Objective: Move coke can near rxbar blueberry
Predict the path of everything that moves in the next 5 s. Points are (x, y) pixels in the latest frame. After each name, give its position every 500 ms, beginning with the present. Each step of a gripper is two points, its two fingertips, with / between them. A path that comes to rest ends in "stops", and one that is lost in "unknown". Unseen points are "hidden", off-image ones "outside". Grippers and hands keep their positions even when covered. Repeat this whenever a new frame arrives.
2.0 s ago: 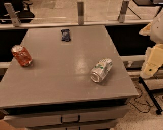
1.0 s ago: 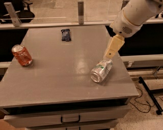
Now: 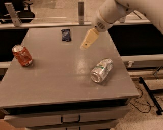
red coke can: (22, 56) (22, 56) (22, 56) (22, 56) (22, 56) (22, 56) (22, 56) (22, 56) (22, 56) (21, 54) (26, 46)
robot gripper: (83, 48)/(91, 22) (72, 45)/(81, 21) (67, 44)/(75, 22) (64, 48)/(70, 24) (57, 52)/(59, 27) (47, 55)/(46, 29) (38, 59)/(38, 34) (29, 63)/(31, 38) (19, 64)/(21, 44) (15, 59)/(20, 45) (20, 50)/(25, 39)

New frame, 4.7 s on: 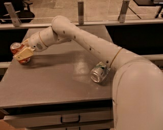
red coke can: (20, 53) (29, 43) (37, 33) (51, 25) (64, 16) (76, 12) (83, 17) (83, 24) (81, 28) (79, 31) (77, 31)
robot gripper: (14, 57)/(19, 46) (23, 47)/(28, 35) (31, 37)/(37, 25) (45, 29)/(50, 17) (58, 21)/(64, 8) (70, 17)/(76, 4) (77, 20)/(84, 9) (77, 27)/(83, 17) (75, 30)/(81, 22) (73, 33)/(80, 23) (72, 34)/(83, 21)

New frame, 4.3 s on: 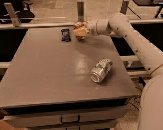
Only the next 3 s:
red coke can: (79, 31) (78, 31) (76, 31) stops
robot gripper: (74, 32)/(80, 24) (72, 34)/(82, 22) (70, 35)/(84, 20) (72, 34)/(88, 16) (81, 25)/(96, 7) (89, 19)/(103, 0) (96, 18)/(111, 0)

